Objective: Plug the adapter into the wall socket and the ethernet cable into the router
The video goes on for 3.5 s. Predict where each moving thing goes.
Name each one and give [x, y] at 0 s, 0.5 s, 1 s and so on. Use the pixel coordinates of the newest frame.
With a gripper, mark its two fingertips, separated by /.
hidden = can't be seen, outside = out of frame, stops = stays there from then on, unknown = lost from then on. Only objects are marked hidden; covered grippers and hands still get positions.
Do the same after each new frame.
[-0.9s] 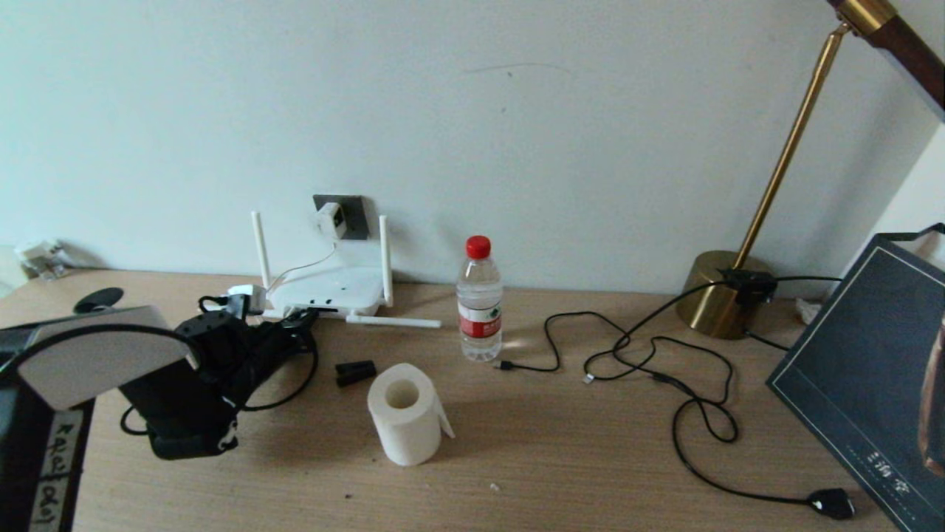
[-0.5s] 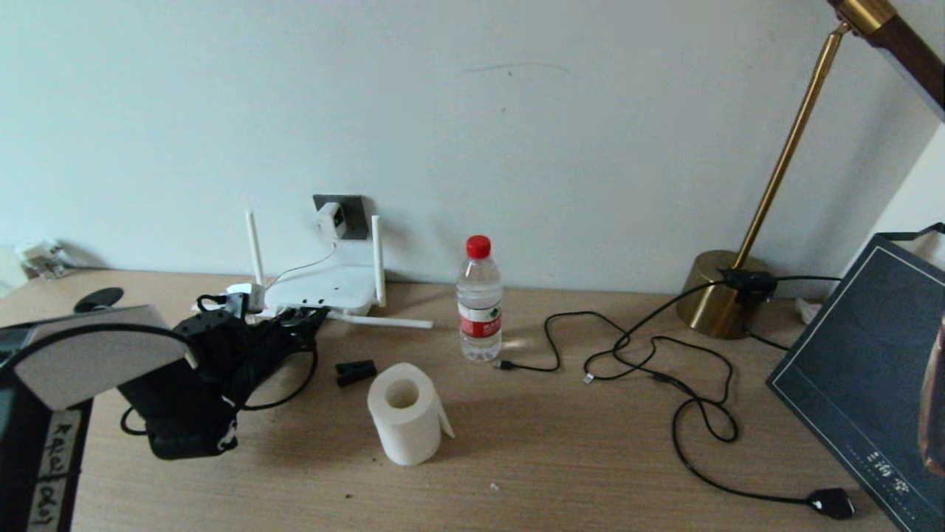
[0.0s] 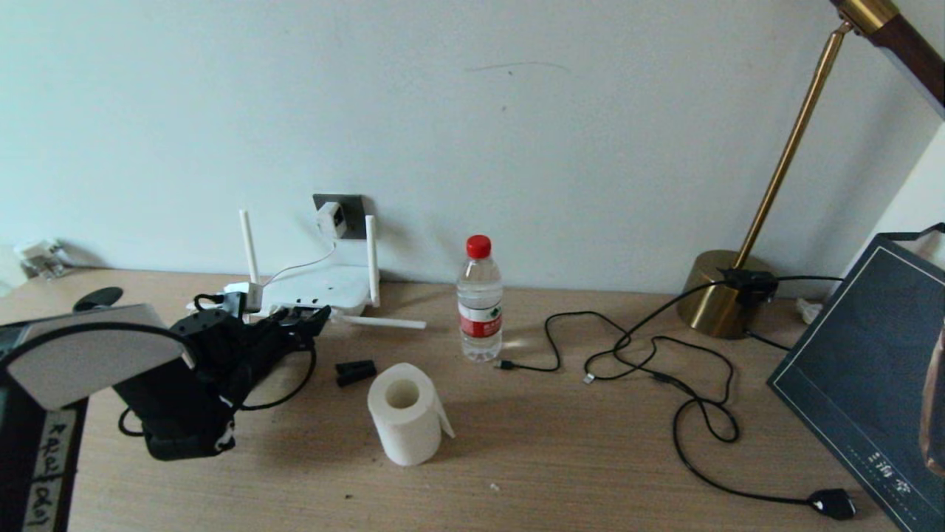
robot's left gripper: [292, 310]/[332, 311] [287, 305]/[333, 306] [287, 275]/[322, 280] [218, 195]/[220, 195] [94, 454]/[97, 455] outside outside outside

